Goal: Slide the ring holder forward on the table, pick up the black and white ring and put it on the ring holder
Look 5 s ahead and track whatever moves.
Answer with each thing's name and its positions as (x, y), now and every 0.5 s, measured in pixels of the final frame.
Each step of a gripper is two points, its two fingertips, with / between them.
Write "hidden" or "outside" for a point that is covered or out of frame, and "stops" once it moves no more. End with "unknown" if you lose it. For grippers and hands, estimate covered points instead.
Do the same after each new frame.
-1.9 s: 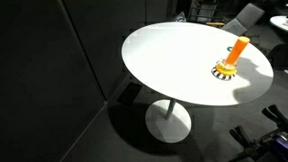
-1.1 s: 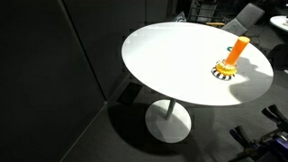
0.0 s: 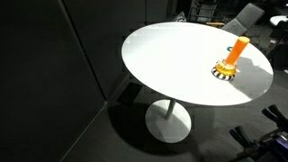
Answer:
ring holder with orange post: (230, 61) (230, 61) (230, 61) (229, 61) (228, 60) (224, 60) (216, 58) (209, 56) (207, 56) stops
gripper: outside/(272, 49) (286, 48)/(269, 52) (278, 56)/(261, 60) (263, 63)/(249, 66) (254, 67)/(241, 70) (248, 67)/(235, 70) (239, 64)/(227, 68) (230, 62)/(218, 66) stops

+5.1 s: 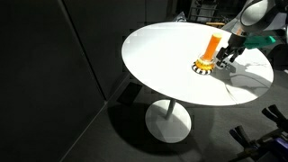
black and white ring: (222, 64) (222, 64) (222, 64) (226, 56) (231, 45) (235, 35) (234, 33) (227, 33) (222, 34) (221, 35) (220, 36)
gripper: (231, 62)/(219, 65) (229, 63)/(219, 66) (228, 63)/(219, 65) (231, 56)/(222, 58) (238, 42)/(228, 44) (242, 33)/(233, 35) (239, 31)/(230, 32) (233, 32)/(224, 34) (228, 33)/(219, 35) (227, 35)/(217, 37) (227, 35)/(216, 36)

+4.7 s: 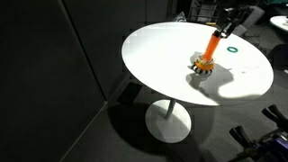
black and white ring: (220, 36) (221, 36) (221, 36) (221, 36) (220, 34) (219, 33) (217, 36) (209, 53) (207, 56) stops
gripper: (227, 35)/(217, 37) (226, 34)/(216, 36) (229, 36)/(218, 37) (230, 36)/(218, 37) (228, 34)/(217, 35) (227, 33)/(215, 35) (224, 36)/(213, 38) (227, 36)/(211, 37) (232, 32)/(214, 34) (242, 24)/(224, 26) (255, 22)/(238, 23)

